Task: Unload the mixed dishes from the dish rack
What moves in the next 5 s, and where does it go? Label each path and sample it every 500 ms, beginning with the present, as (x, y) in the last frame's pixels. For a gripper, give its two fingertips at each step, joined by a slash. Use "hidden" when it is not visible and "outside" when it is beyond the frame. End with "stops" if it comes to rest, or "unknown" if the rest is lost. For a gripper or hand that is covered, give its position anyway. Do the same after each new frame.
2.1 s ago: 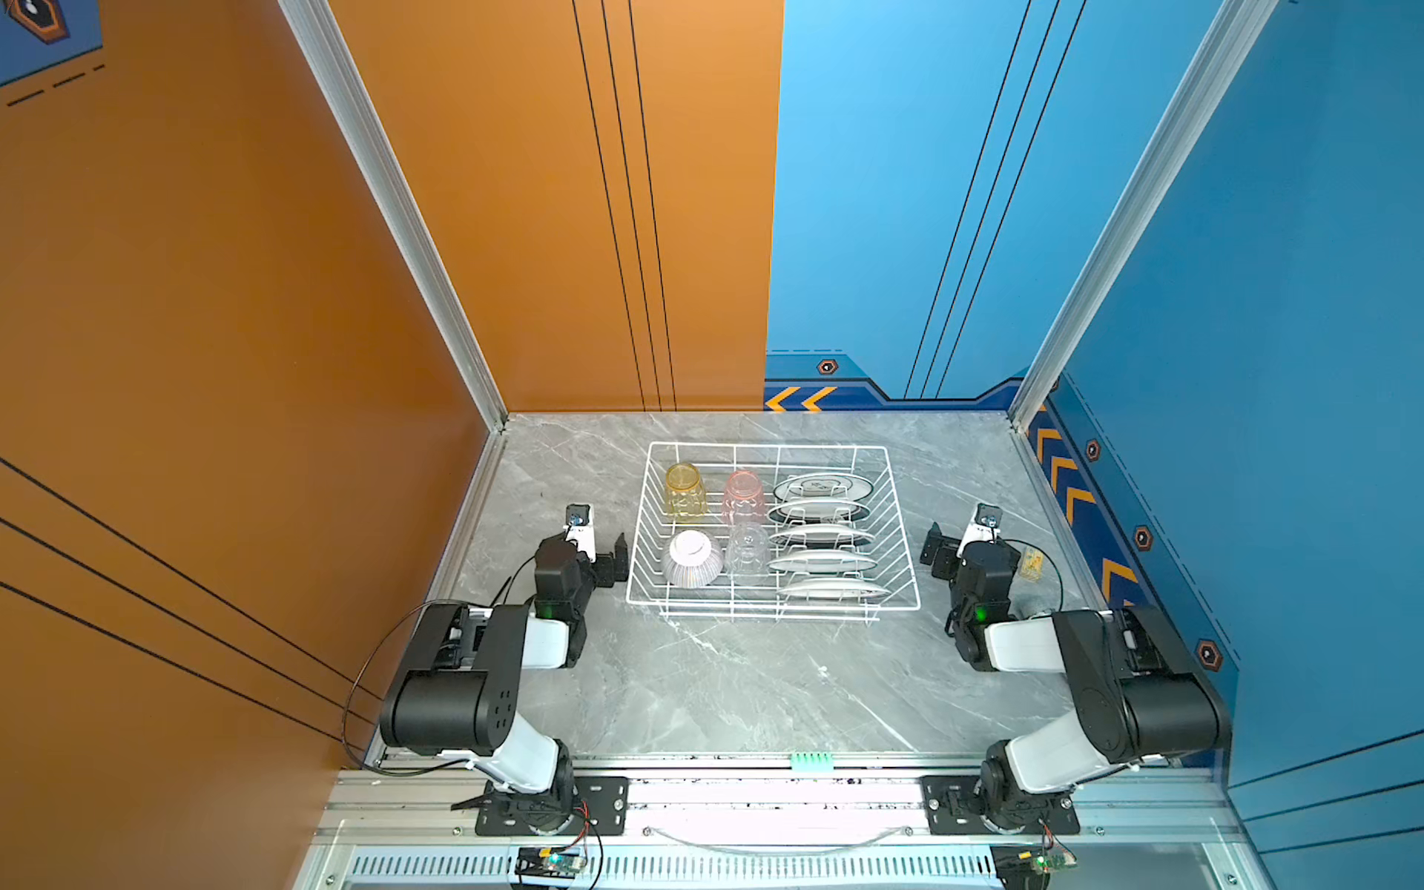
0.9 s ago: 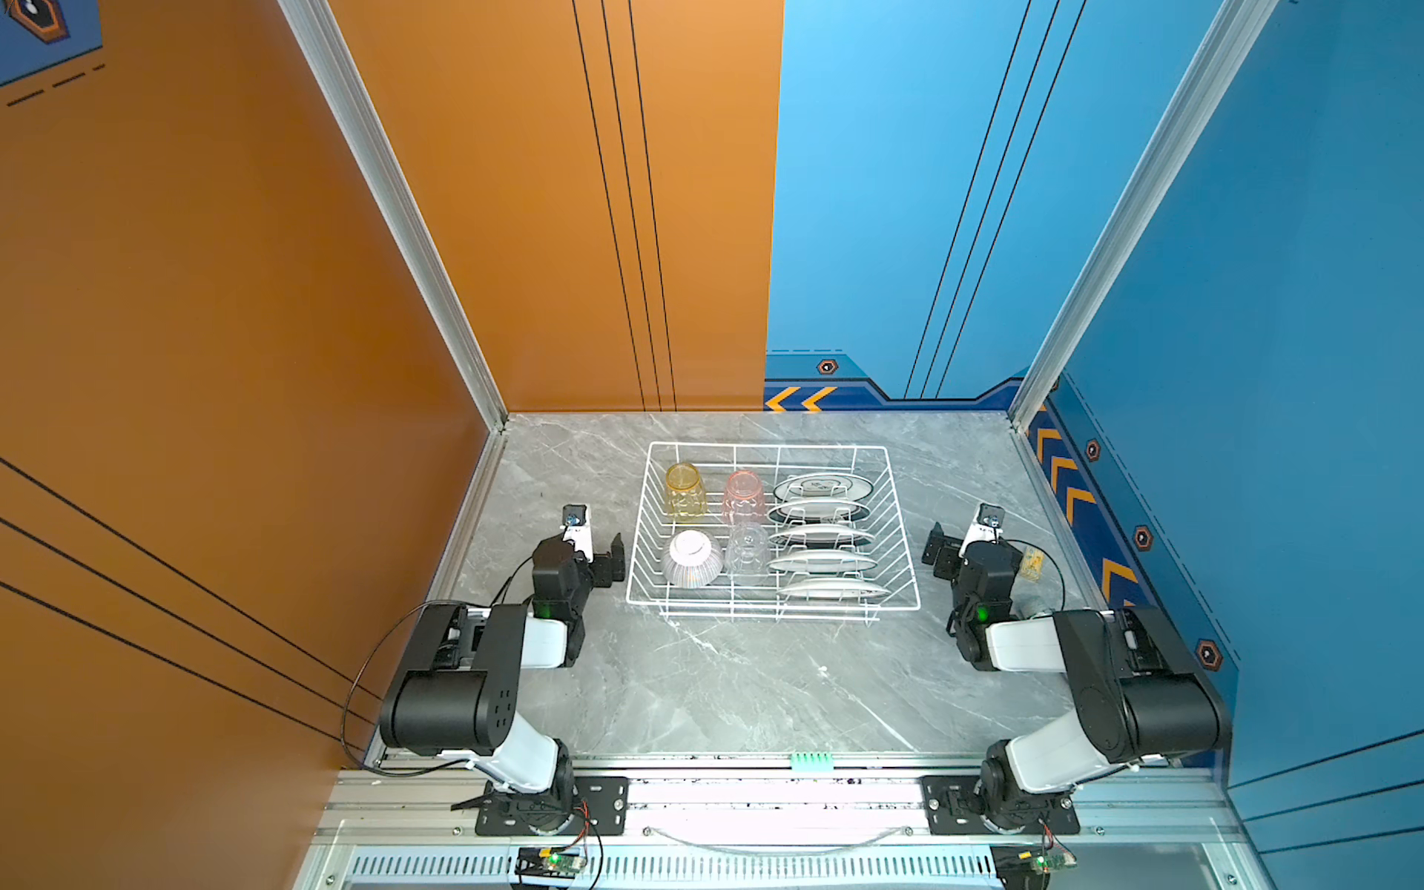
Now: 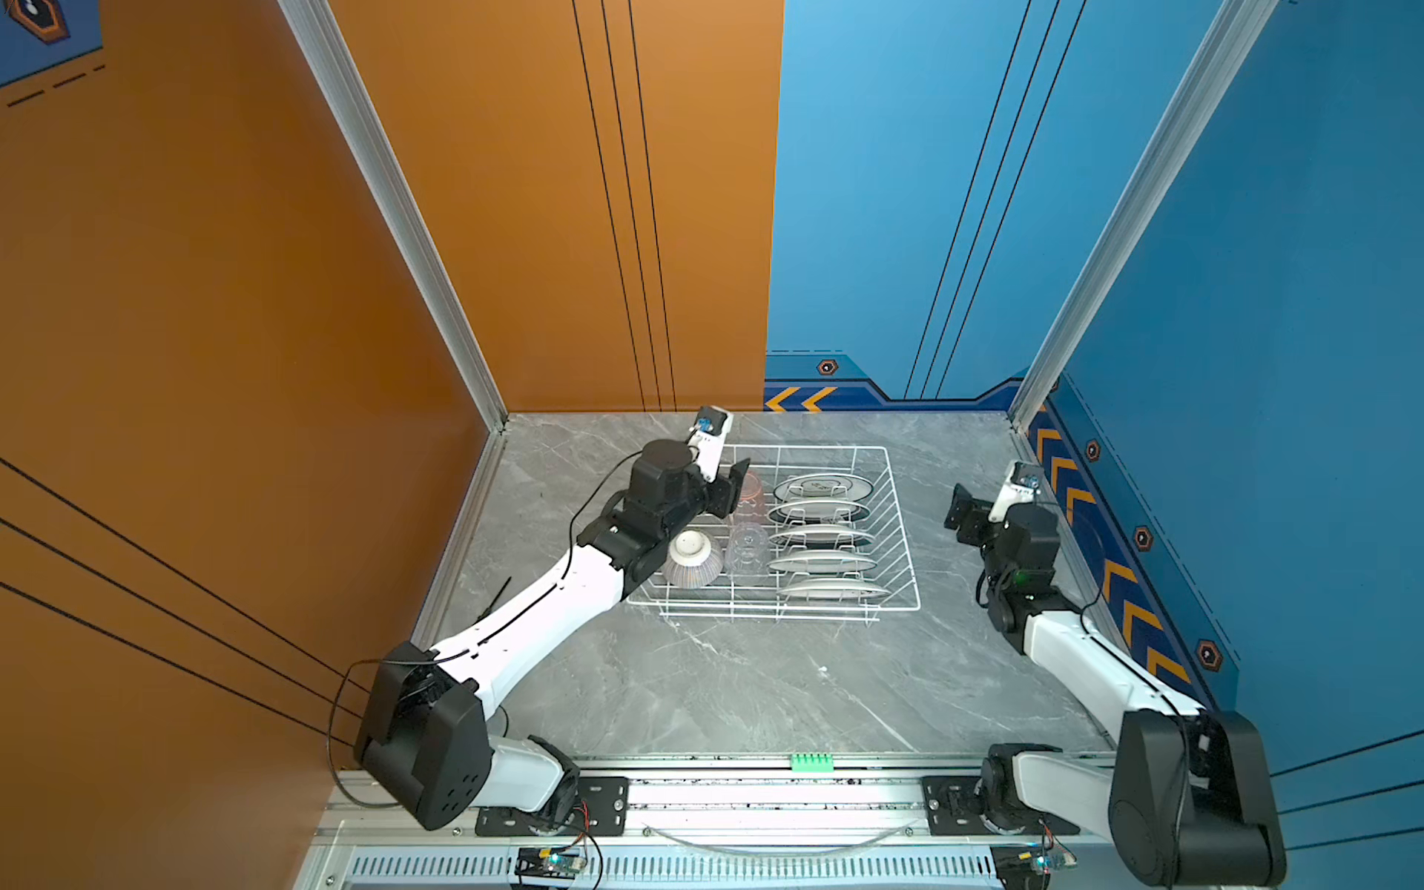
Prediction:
robot's left gripper: (711, 444)/(747, 460) (772, 403)/(801, 428) (805, 440)/(822, 467) (816, 459)/(827, 480) (818, 463)/(827, 482) (814, 466)/(824, 484) (813, 465)/(821, 480) (816, 471)/(821, 481) (812, 462)/(815, 468) stops
robot's right gripper: (961, 486)/(1017, 499) (948, 424)/(1000, 432) (896, 447)/(941, 455) (889, 445)/(932, 452) (890, 444)/(933, 452) (895, 448)/(938, 458) (898, 451)/(941, 461) stops

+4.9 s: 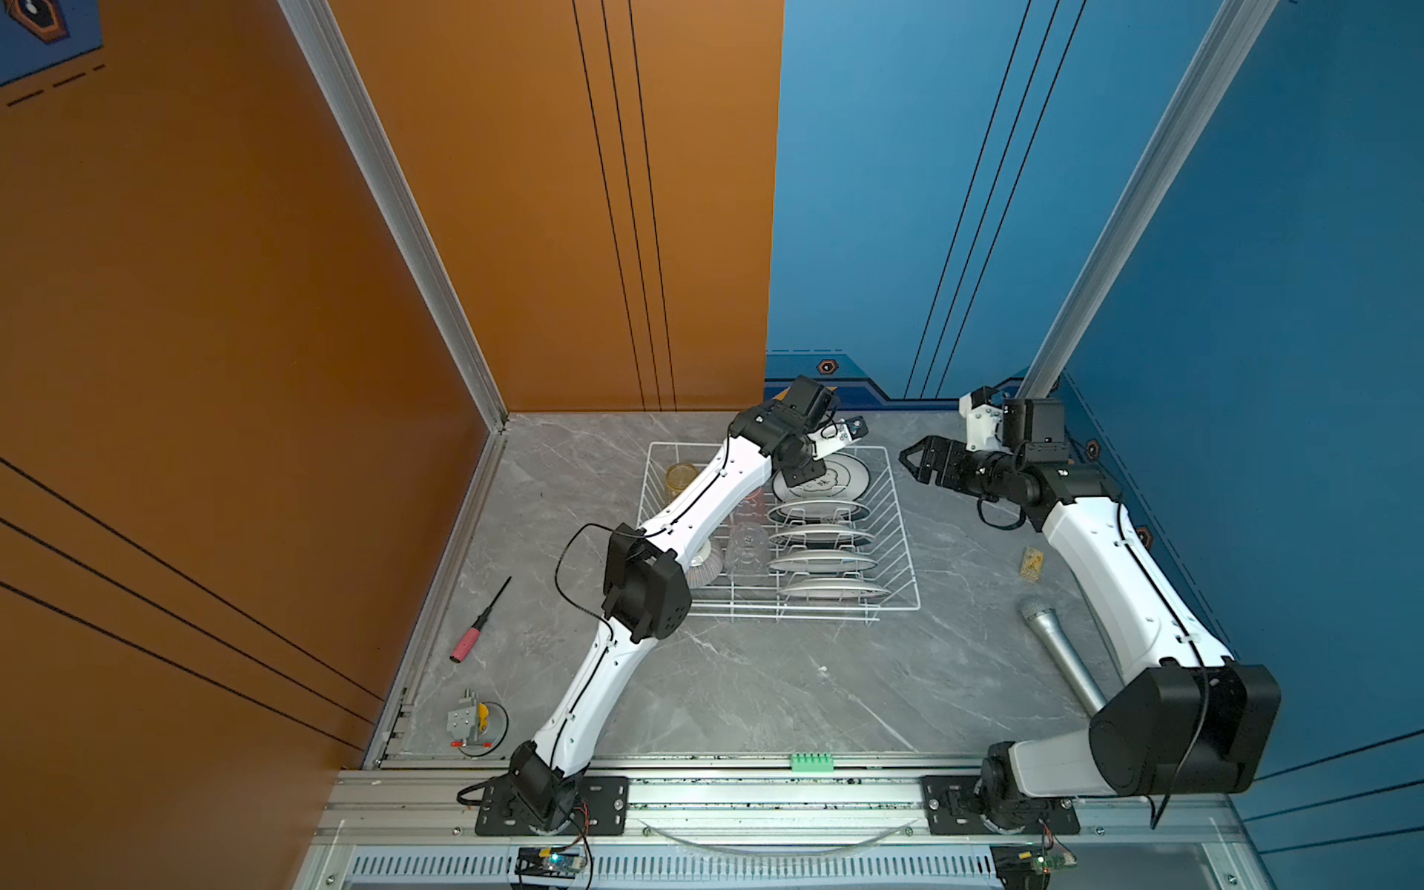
white plate with thin dark rim and centre emblem: (821, 478) (829, 465) (839, 452) (836, 432) (842, 414) (860, 422) (869, 421) (890, 427) (960, 447) (957, 488) (946, 514)
robot's left gripper: (808, 457)/(810, 460) (808, 454)/(810, 457) (814, 429)/(816, 432) (792, 405)/(794, 407) (799, 407)/(802, 408) (812, 422)/(814, 422) (818, 417)/(820, 417) (806, 426)/(816, 426) (751, 449)/(765, 453) stops
robot's right gripper: (905, 456)/(947, 468) (905, 457)/(948, 470) (904, 455)/(945, 468) (913, 452)/(939, 468) (902, 437)/(912, 448) (902, 420)/(904, 426) (899, 420)/(899, 422) (919, 427)/(919, 428) (999, 459)/(1000, 460) (987, 504)/(988, 505) (973, 519)/(974, 520)

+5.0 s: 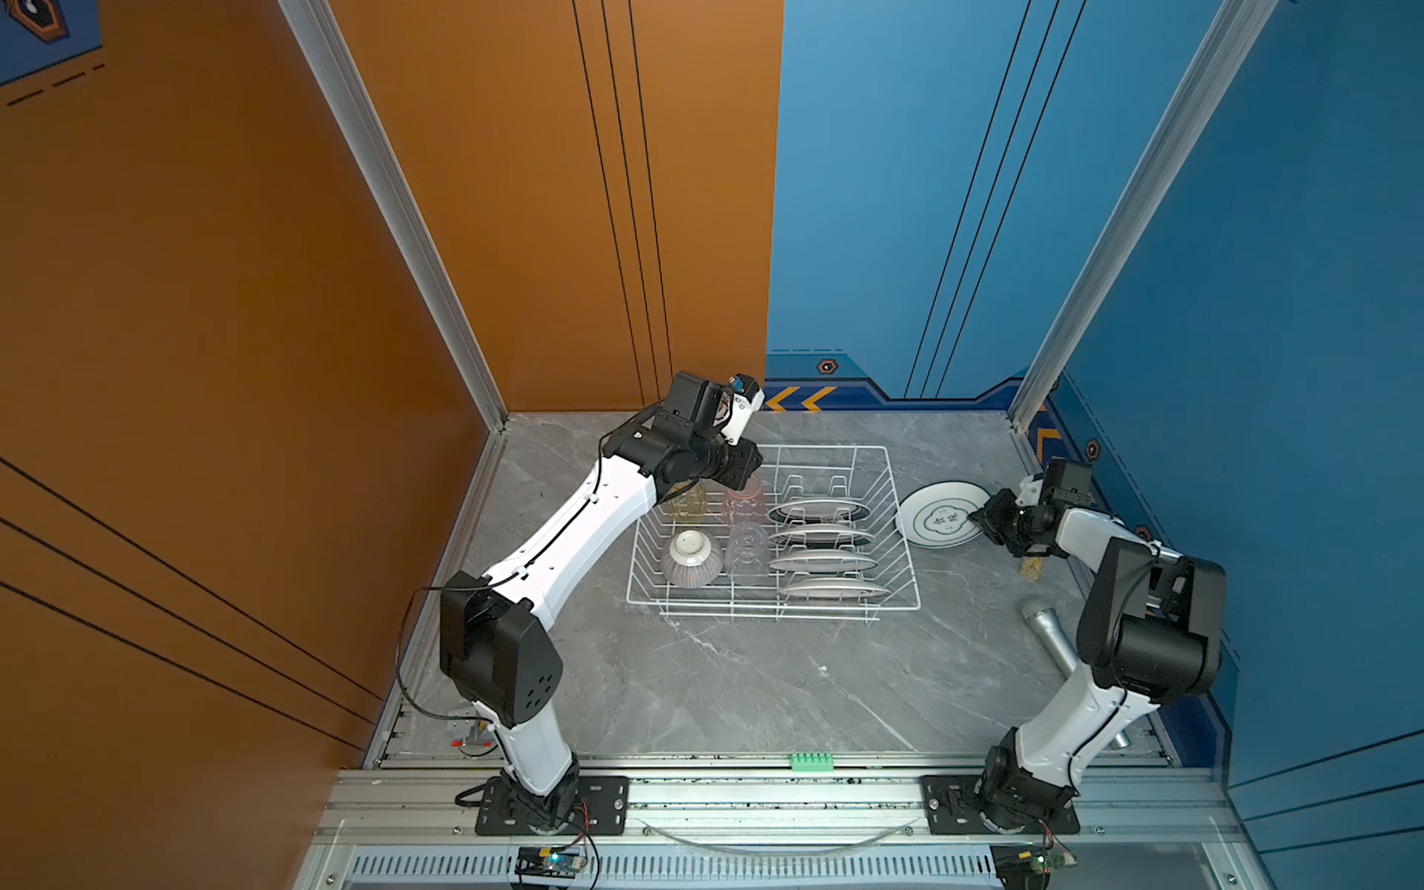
robot's left gripper: (748, 456)/(761, 462) (747, 460)/(761, 466) (747, 460)/(761, 466) (745, 464)/(759, 471) (759, 473)/(774, 483) (804, 496)/(816, 513) (812, 496)/(822, 515) (815, 494)/(822, 511) (815, 483)/(817, 489) stops
robot's right gripper: (973, 518)/(974, 520) (967, 524)/(970, 527) (965, 534)/(971, 541) (965, 539)/(977, 552) (979, 545)/(999, 565) (971, 500)/(998, 518) (954, 495)/(982, 511) (960, 493)/(987, 510) stops

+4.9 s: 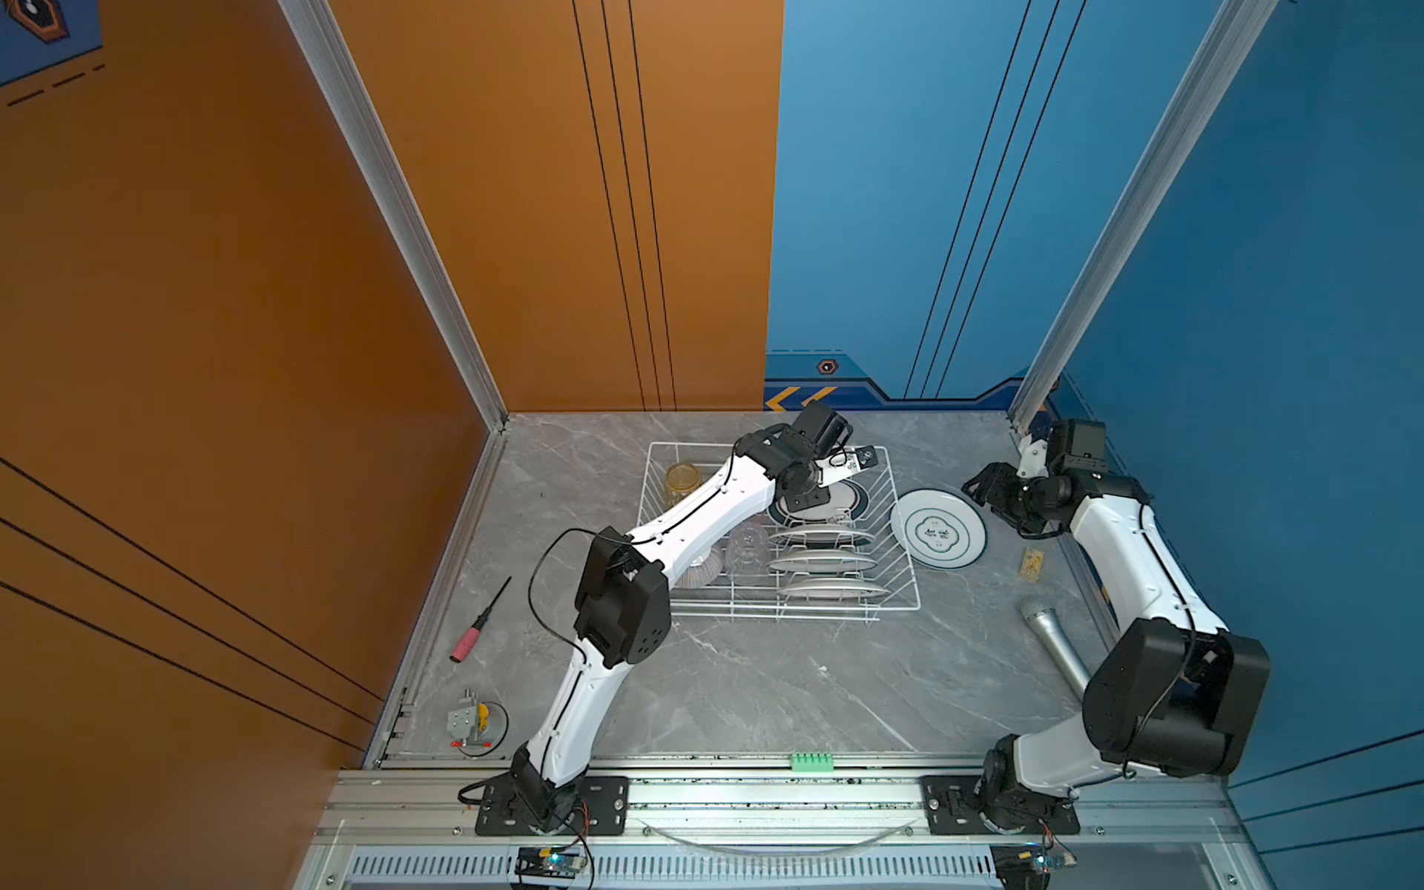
white plate with green and red rim: (819, 503) (818, 474) (818, 447) (826, 429) (837, 415) (849, 403) (855, 407) (862, 409) (883, 423) (928, 472) (965, 516)
robot's left gripper: (810, 478)/(811, 481) (802, 457)/(804, 460) (786, 423)/(789, 426) (782, 411)/(784, 413) (788, 411)/(790, 411) (799, 404)/(801, 404) (809, 409)/(811, 409) (809, 413)/(814, 413) (794, 415)/(809, 420) (776, 448)/(794, 461) (770, 447)/(788, 460)
robot's right gripper: (967, 489)/(994, 507) (965, 489)/(991, 506) (955, 483)/(979, 499) (914, 464)/(929, 473) (892, 446)/(901, 452) (886, 432)/(891, 438) (887, 421)/(889, 424) (886, 423)/(887, 424) (916, 424)/(916, 425) (1020, 482)/(1022, 483) (989, 528)/(990, 530)

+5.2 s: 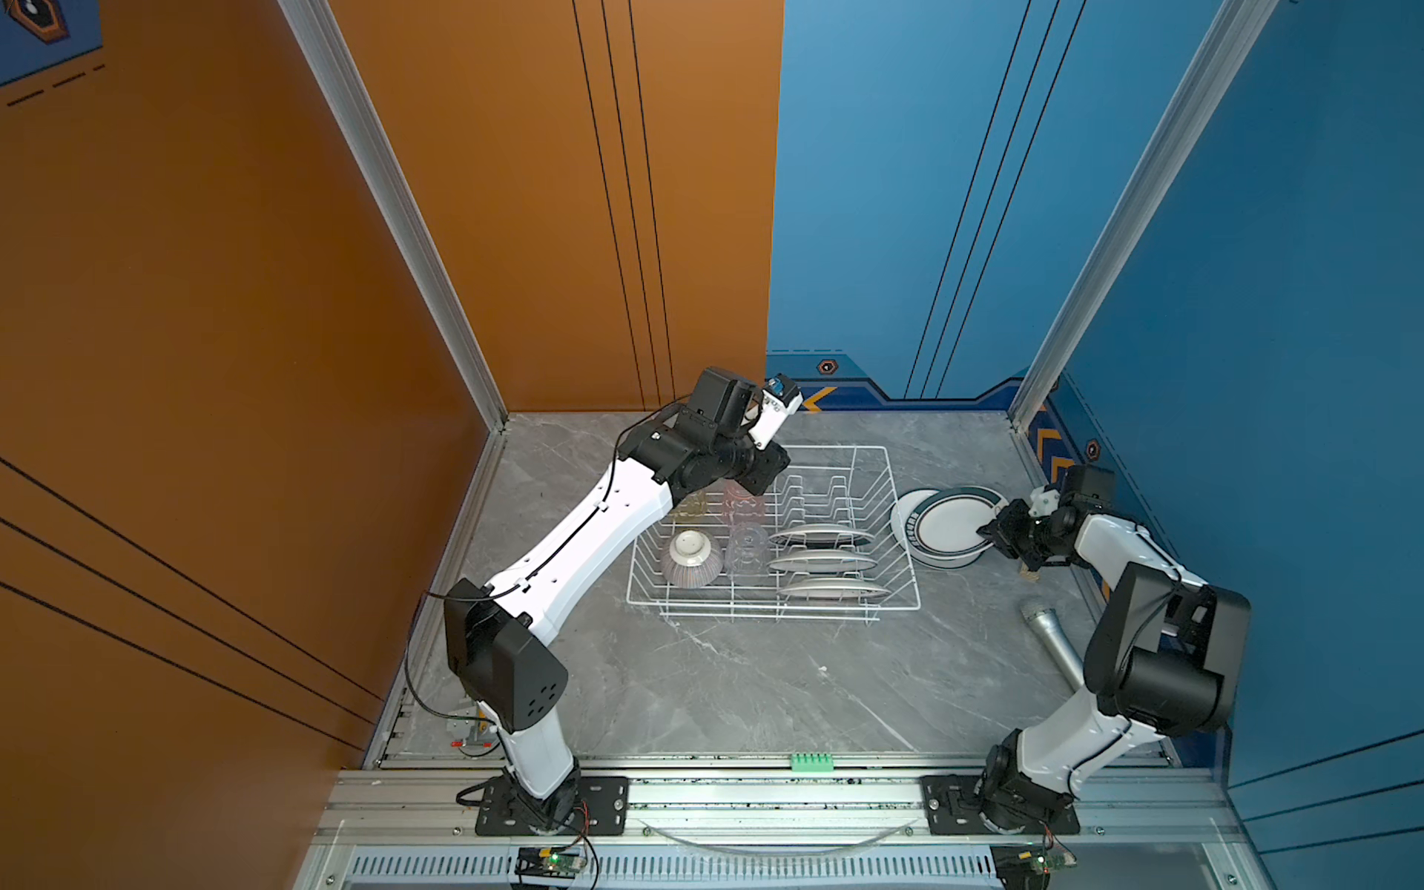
robot's left gripper: (770, 450)/(788, 463) (769, 451)/(787, 464) (769, 451)/(787, 464) (769, 451)/(787, 464) (769, 451)/(787, 465) (766, 458)/(784, 472) (766, 460)/(783, 474) (768, 468)/(785, 484) (811, 503)/(822, 523) (818, 524)/(825, 543) (820, 522)/(826, 542)
robot's right gripper: (981, 533)/(983, 534) (974, 534)/(976, 536) (972, 537)/(978, 545) (972, 551)/(982, 563) (969, 558)/(981, 570) (960, 549)/(984, 567) (949, 548)/(976, 565) (949, 547)/(977, 564) (968, 524)/(996, 543) (964, 496)/(993, 514) (965, 497)/(994, 515)

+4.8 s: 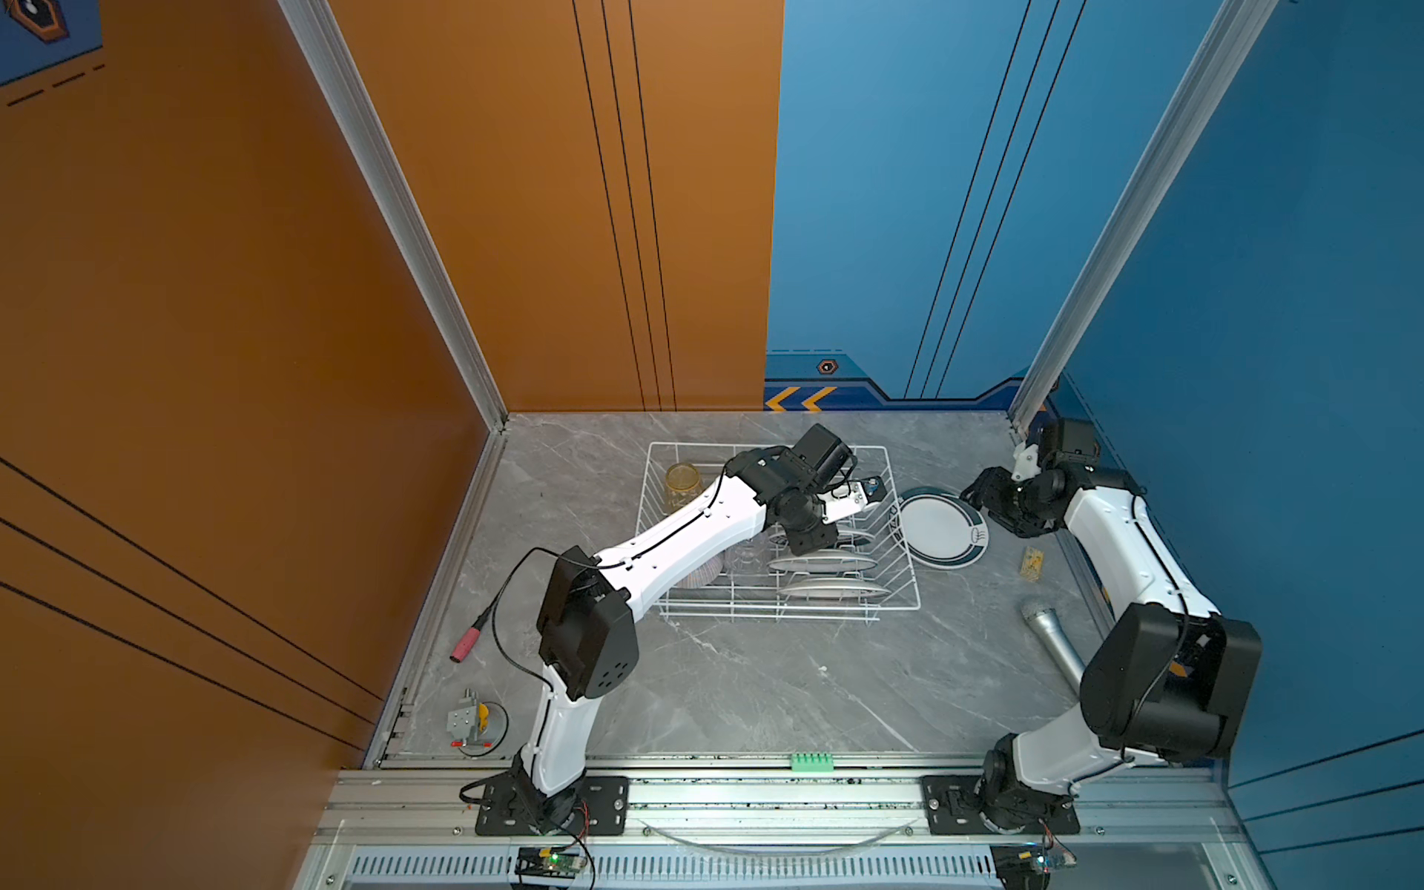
white plate with green and red rim: (823, 534) (823, 532) (823, 529) (823, 527) (825, 527) (827, 502) (815, 465) (816, 437) (834, 436) (847, 427) (871, 423)
robot's left gripper: (819, 520)/(826, 539) (822, 517)/(827, 534) (822, 513)/(824, 524) (819, 507)/(820, 511) (818, 506)/(818, 510) (814, 490)/(815, 494) (797, 448)/(799, 451) (778, 422)/(782, 424) (795, 430)/(798, 430) (809, 422)/(811, 422) (806, 434)/(815, 435)
robot's right gripper: (964, 497)/(993, 515) (968, 497)/(995, 515) (972, 498)/(1000, 517) (972, 502)/(999, 522) (971, 506)/(998, 525) (970, 502)/(996, 521) (961, 485)/(985, 503) (911, 460)/(924, 468) (875, 451)/(881, 456) (871, 444)/(872, 444) (889, 437)/(889, 438)

